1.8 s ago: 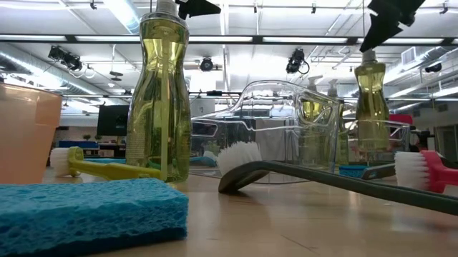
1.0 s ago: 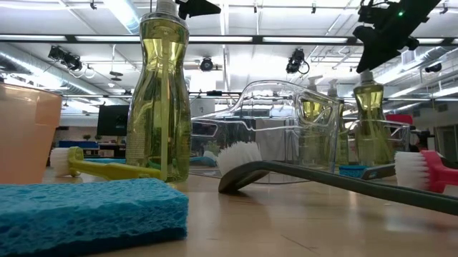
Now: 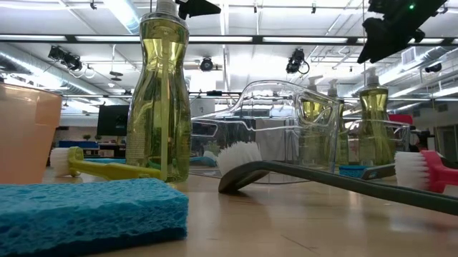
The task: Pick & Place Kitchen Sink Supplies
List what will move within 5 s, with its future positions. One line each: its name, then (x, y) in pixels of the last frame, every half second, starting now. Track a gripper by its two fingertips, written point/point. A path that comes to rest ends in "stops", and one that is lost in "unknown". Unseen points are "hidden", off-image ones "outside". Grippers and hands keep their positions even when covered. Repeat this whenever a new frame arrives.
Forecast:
robot's left gripper: (221, 12)/outside (223, 9)/outside outside outside outside outside outside (157, 7)/outside (164, 19)/outside (171, 22)/outside (173, 25)/(173, 1)
robot's right gripper: (357, 62)/(370, 62) (341, 13)/(346, 23) outside/(339, 4) outside/(346, 18) outside/(340, 18) outside/(334, 18) outside/(333, 16) outside/(332, 13) outside/(331, 11) outside/(329, 6) outside/(328, 5)

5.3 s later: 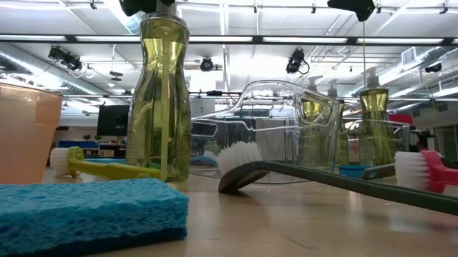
yellow soap pump bottle: (160, 96) (157, 81) (154, 66) (155, 47) (175, 26) (194, 28) (215, 33) (238, 40) (242, 51) (252, 70) (259, 82)
yellow dish brush: (102, 166) (96, 166) (91, 166) (86, 166) stops
robot's left gripper: (171, 22)/(171, 6) (173, 20)/(172, 9) (164, 0)/outside outside outside outside outside outside (241, 9)/(244, 4) (254, 25)/(256, 20) (261, 41)/(264, 36)
robot's right gripper: outside/(328, 5) outside/(328, 6) outside/(327, 2) outside outside stops

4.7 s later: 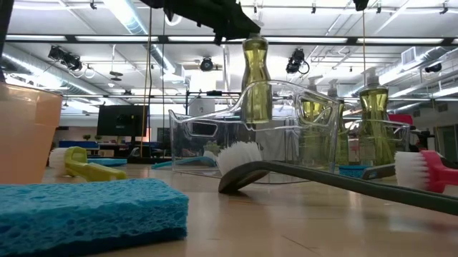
yellow soap pump bottle: (256, 77) (261, 86) (267, 106) (267, 112) (267, 118) stops
robot's left gripper: (257, 33)/(260, 28) (264, 44)/(267, 40) (271, 63)/(274, 60) (275, 75)/(278, 72) (274, 76)/(278, 72) (275, 75)/(278, 72) (272, 70)/(276, 66) (263, 66)/(272, 58) (249, 28)/(257, 14) outside outside
robot's right gripper: outside outside outside outside outside outside outside outside (302, 12)/(305, 26) (279, 52)/(289, 62) (260, 72)/(272, 79)

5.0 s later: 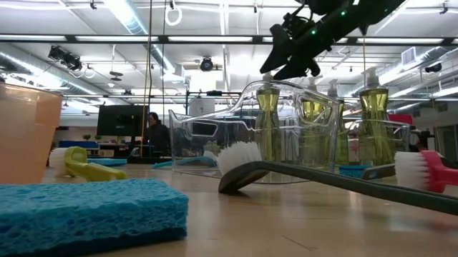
yellow soap pump bottle: (268, 120) (268, 120) (269, 117) (273, 102) (296, 80) (315, 68) (335, 75) (345, 94) (343, 115) (343, 120) (343, 124)
robot's right gripper: (260, 72)/(272, 79) (255, 82)/(268, 88) (259, 83)/(264, 85) (266, 64)/(271, 67) (294, 32)/(297, 36) (313, 21)/(317, 26) (329, 26)/(334, 29) (330, 44)/(336, 46) (332, 69)/(338, 70) (331, 76)/(338, 77) (328, 79)/(337, 81)

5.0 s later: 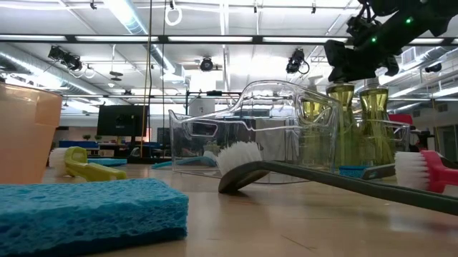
yellow soap pump bottle: (343, 124) (344, 124) (345, 124) (347, 124) (349, 124) stops
robot's right gripper: (328, 79)/(337, 81) (323, 79)/(340, 80) (323, 68)/(340, 70) (326, 73)/(343, 77) (330, 76)/(347, 79) (336, 84)/(351, 85) (334, 85)/(349, 86) (331, 84)/(348, 86) (325, 82)/(346, 86) (334, 84)/(351, 85) (343, 76)/(357, 76)

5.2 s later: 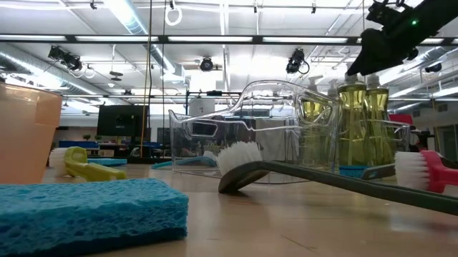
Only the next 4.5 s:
robot's right gripper: (347, 74)/(361, 74) (367, 66)/(371, 80) (417, 51)/(396, 79) (418, 79)/(390, 94) (424, 114)/(388, 114) (435, 144)/(397, 136) (434, 172)/(402, 157) (434, 183)/(410, 169) (427, 178)/(421, 175) (432, 178)/(431, 177)

